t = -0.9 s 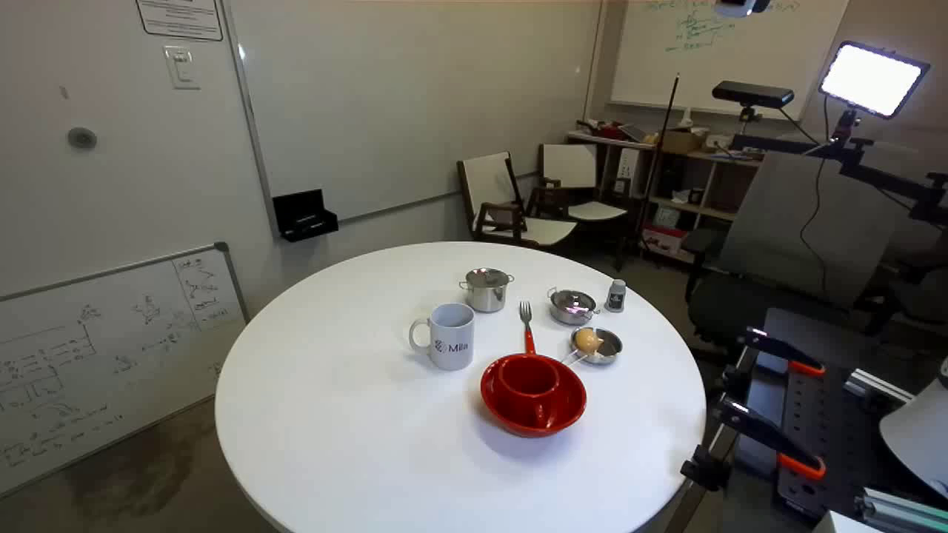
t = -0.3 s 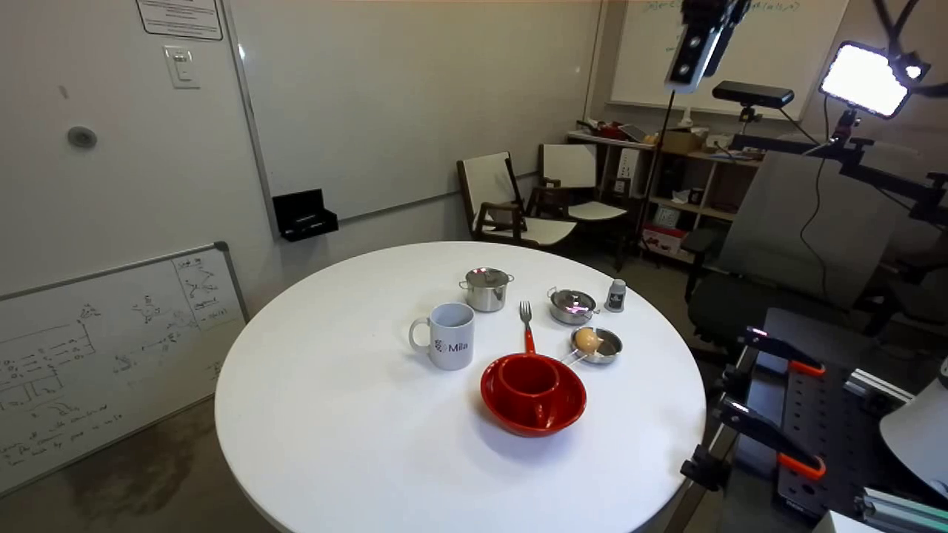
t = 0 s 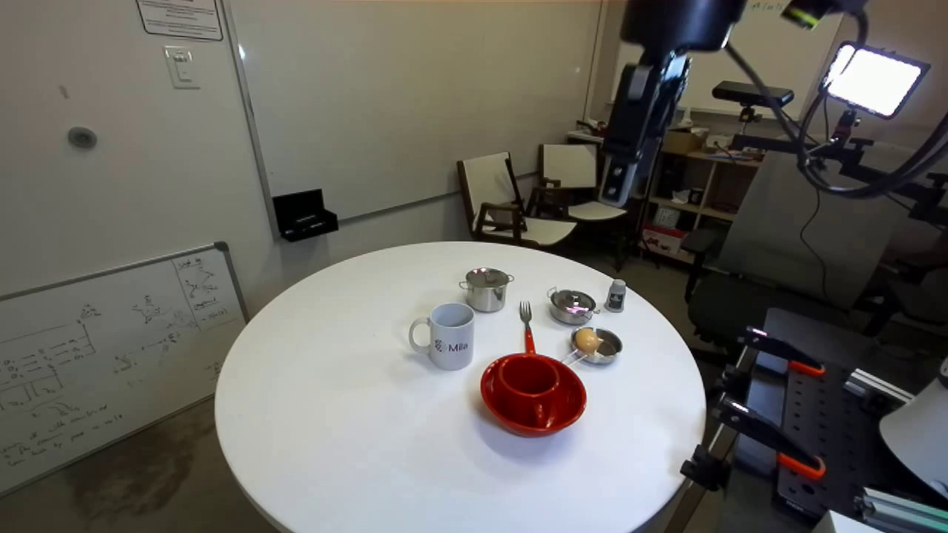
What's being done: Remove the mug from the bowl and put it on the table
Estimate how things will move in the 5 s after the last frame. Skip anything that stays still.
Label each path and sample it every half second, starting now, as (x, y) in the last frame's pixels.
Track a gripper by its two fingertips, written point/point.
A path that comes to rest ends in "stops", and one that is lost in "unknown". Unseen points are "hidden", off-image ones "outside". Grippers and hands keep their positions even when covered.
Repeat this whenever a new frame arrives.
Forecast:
black robot gripper: (610, 203)/(637, 187) (558, 293)/(584, 262) (547, 295)/(573, 266) (527, 318)/(557, 291) (495, 361)/(527, 332) (479, 385)/(514, 356) (479, 392)/(516, 363) (482, 391)/(519, 365) (488, 393)/(519, 371) (497, 394)/(519, 377) (505, 394)/(519, 382)

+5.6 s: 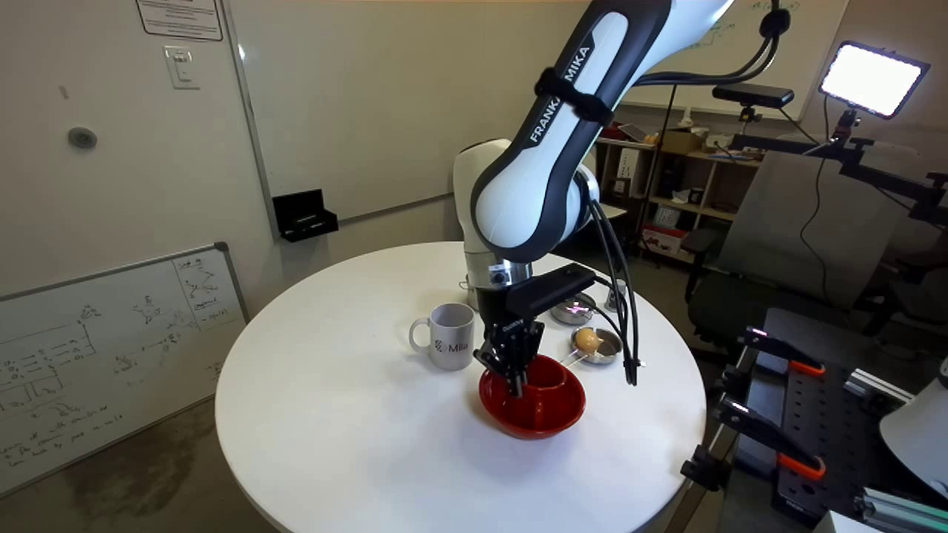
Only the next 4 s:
red mug: (536, 389) (520, 364) (503, 339) (477, 333) (441, 362) (427, 384) stops
black robot gripper: (515, 394)/(520, 388) (500, 369)/(505, 363) (485, 344)/(490, 338) (462, 337)/(466, 331) (427, 367)/(431, 361) (412, 396)/(419, 386) (398, 410)/(416, 385) (384, 392)/(412, 352) (378, 372)/(407, 332)

